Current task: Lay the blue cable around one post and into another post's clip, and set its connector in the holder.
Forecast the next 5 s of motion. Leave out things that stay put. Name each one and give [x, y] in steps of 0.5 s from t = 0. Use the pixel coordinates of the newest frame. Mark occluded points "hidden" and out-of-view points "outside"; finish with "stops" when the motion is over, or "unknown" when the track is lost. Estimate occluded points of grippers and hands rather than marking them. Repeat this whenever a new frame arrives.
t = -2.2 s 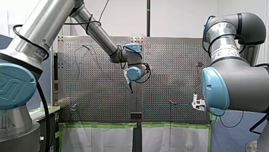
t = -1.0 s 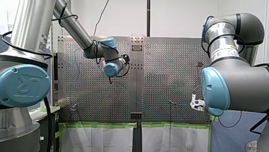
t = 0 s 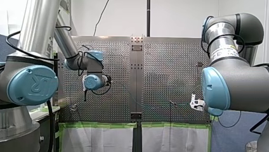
blue cable with connector: [124, 87] [124, 87] [124, 87] [124, 87] [124, 87] [124, 87] [126, 86] [128, 84] [129, 82] stops
robot's left gripper: [109, 80] [108, 87] [115, 93] [118, 98] [113, 103] stops
robot's right gripper: [200, 103] [199, 103] [199, 103] [199, 103] [200, 103] [200, 103] [203, 97] [199, 87] [195, 76] [192, 66] [192, 62]

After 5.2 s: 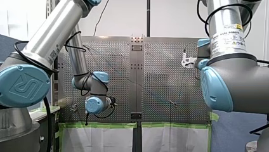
robot's right gripper: [193, 61] [195, 58] [199, 59] [202, 61] [205, 66] [203, 65] [203, 66] [200, 64] stops

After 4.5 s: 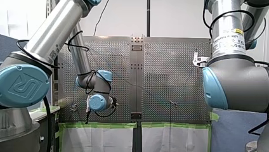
robot's right gripper: [200, 64] [200, 65] [200, 64] [200, 64] [200, 64] [200, 64] [200, 64] [201, 64] [202, 64] [204, 64] [207, 65]

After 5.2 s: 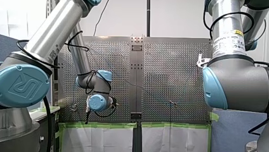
robot's left gripper: [114, 103] [114, 103] [114, 103] [115, 102] [117, 101] [115, 99] [113, 99] [110, 99] [106, 100] [109, 100] [109, 99]
robot's right gripper: [209, 66] [213, 66] [205, 62] [197, 69] [188, 75] [174, 83] [164, 87] [153, 95] [155, 94] [153, 95] [152, 94]

